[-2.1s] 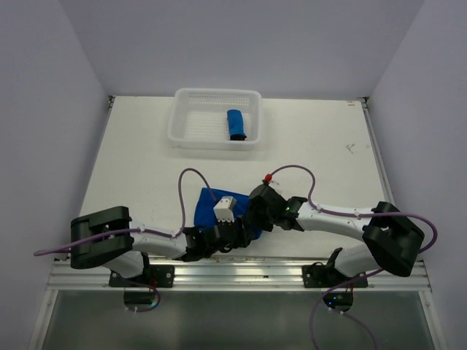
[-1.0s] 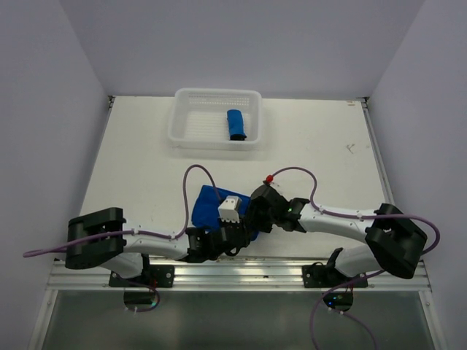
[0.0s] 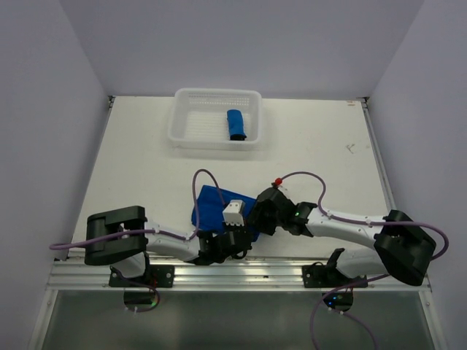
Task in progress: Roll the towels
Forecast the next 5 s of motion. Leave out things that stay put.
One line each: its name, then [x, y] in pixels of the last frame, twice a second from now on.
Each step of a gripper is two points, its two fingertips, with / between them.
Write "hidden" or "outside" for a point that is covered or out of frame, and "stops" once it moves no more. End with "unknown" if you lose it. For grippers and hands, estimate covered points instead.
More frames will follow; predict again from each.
blue towel: [225, 213] [225, 211] [225, 210] [220, 212] [214, 217] [212, 219] [211, 219] [210, 220] [217, 218] [222, 217] [226, 219]
robot's left gripper: [252, 232]/[252, 232] [246, 229]/[246, 229] [243, 231]/[243, 231] [240, 234]/[240, 234] [237, 237]/[237, 237] [235, 239]/[235, 239] [234, 240]/[234, 240] [234, 240]/[234, 240] [230, 241]/[243, 236] [224, 240]/[248, 242] [237, 229]/[262, 240]
robot's right gripper: [242, 223]/[252, 228] [245, 218]/[255, 222] [263, 204]/[263, 204] [254, 203]/[254, 203] [248, 202]/[248, 202] [246, 195]/[253, 197] [244, 213]/[252, 219] [235, 218]/[239, 221] [239, 217]/[240, 217] [254, 216]/[255, 216] [256, 219]/[258, 219]

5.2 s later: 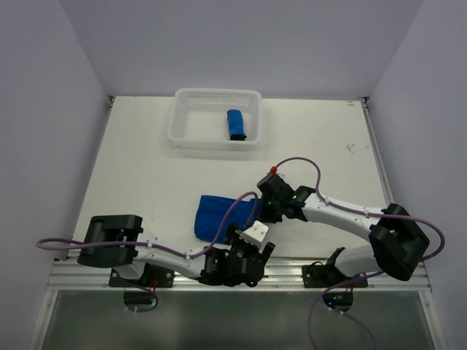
blue towel: [228, 220] [228, 220] [228, 220] [227, 220] [225, 221] [223, 221] [222, 224] [223, 228] stops
robot's left gripper: [243, 228]/[267, 242] [244, 226]/[263, 236] [250, 231]/[252, 232] [247, 235]/[248, 236] [244, 236]/[246, 236] [246, 237]/[248, 237] [241, 236]/[242, 236] [244, 243]/[245, 243] [242, 245]/[244, 245] stops
robot's right gripper: [257, 219]/[258, 219] [256, 219]/[257, 220] [255, 219]/[257, 219] [251, 217]/[258, 219] [250, 214]/[262, 217] [254, 210]/[256, 211] [246, 201]/[251, 202] [236, 187]/[249, 189] [265, 204]/[273, 207] [253, 220]/[257, 222] [248, 228]/[255, 231]

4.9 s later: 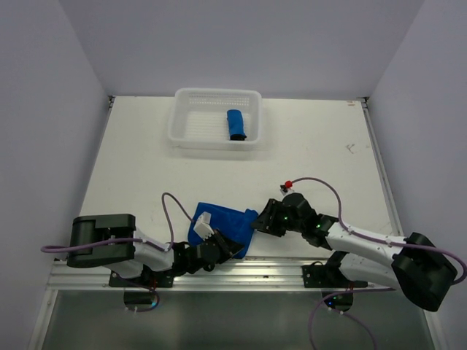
robot's left gripper: [242, 247]/[243, 246] [241, 247]/[243, 246] [239, 247]/[246, 243] [229, 249]/[246, 245] [227, 240]/[250, 245] [233, 236]/[252, 247] [242, 241]/[250, 246] [247, 241]/[247, 241] [241, 237]/[241, 237] [236, 242]/[236, 242] [228, 243]/[228, 243]
robot's right gripper: [250, 226]/[257, 228] [242, 229]/[249, 232] [242, 230]/[242, 230] [246, 227]/[247, 227] [248, 227]/[248, 227] [247, 227]/[248, 227] [248, 228]/[248, 228] [248, 227]/[248, 227] [246, 222]/[254, 224] [241, 214]/[256, 219] [242, 219]/[252, 223]

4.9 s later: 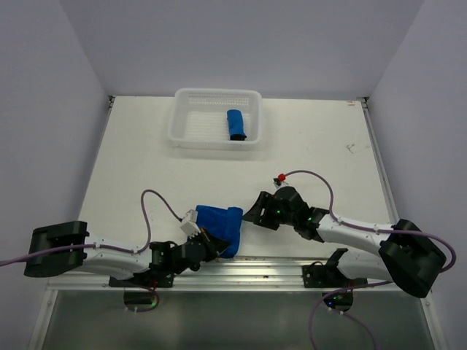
blue towel: [217, 230] [214, 231] [214, 232] [216, 232] [225, 231] [237, 229] [244, 228] stops
robot's left gripper: [229, 243]/[229, 243] [227, 243]/[227, 243] [227, 243]/[227, 243] [224, 245]/[231, 240] [222, 241]/[236, 239] [235, 238]/[254, 244] [248, 237]/[265, 246] [254, 241]/[268, 249] [259, 245]/[259, 245] [250, 244]/[250, 244] [250, 244]/[250, 244]
robot's right gripper: [243, 218]/[253, 221] [232, 224]/[241, 227] [226, 229]/[236, 232] [228, 229]/[229, 229] [239, 226]/[242, 226] [252, 225]/[255, 226] [260, 225]/[262, 226] [259, 225]/[262, 226] [261, 227]/[263, 228] [259, 223]/[268, 227] [257, 219]/[269, 223]

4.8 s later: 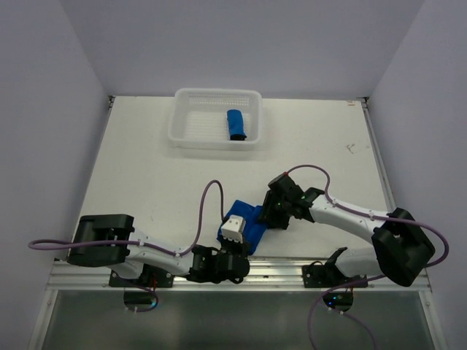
blue towel: [243, 227] [243, 227] [243, 227] [238, 229] [234, 230] [232, 228] [230, 225] [228, 222] [227, 218] [228, 215] [231, 213]
robot's left gripper: [250, 244]/[250, 244] [250, 244]/[250, 244] [250, 244]/[250, 244] [239, 245]/[239, 245] [233, 248]/[233, 248] [231, 243]/[231, 243] [228, 239]/[228, 239] [228, 236]/[228, 236] [227, 234]/[228, 233] [219, 236]/[227, 233] [223, 222]/[236, 225]
robot's right gripper: [257, 221]/[268, 225] [256, 214]/[270, 218] [260, 215]/[266, 217] [257, 207]/[267, 211] [258, 193]/[271, 197] [244, 220]/[255, 222] [238, 222]/[251, 224] [232, 226]/[244, 228] [231, 220]/[236, 221] [233, 218]/[236, 219] [235, 216]/[239, 218]

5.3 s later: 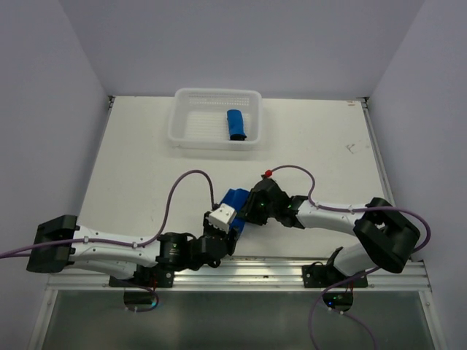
blue towel: [232, 213] [232, 211] [234, 210] [237, 208] [243, 209] [249, 212] [253, 214] [254, 212] [254, 210] [256, 206] [257, 205]
robot's left gripper: [224, 225]/[239, 233] [231, 227]/[245, 238] [235, 226]/[244, 234] [240, 225]/[240, 226] [243, 226]/[244, 226] [246, 230]/[246, 230] [247, 229]/[248, 230] [241, 223]/[241, 223] [243, 222]/[243, 222] [246, 219]/[246, 219] [247, 217]/[247, 217]
robot's right gripper: [237, 216]/[242, 218] [238, 216]/[244, 218] [239, 216]/[246, 219] [241, 211]/[254, 218] [245, 205]/[260, 213] [254, 194]/[265, 201] [260, 197]/[265, 200] [263, 193]/[274, 199] [266, 182]/[281, 190] [269, 209]/[283, 218] [261, 204]/[273, 212]

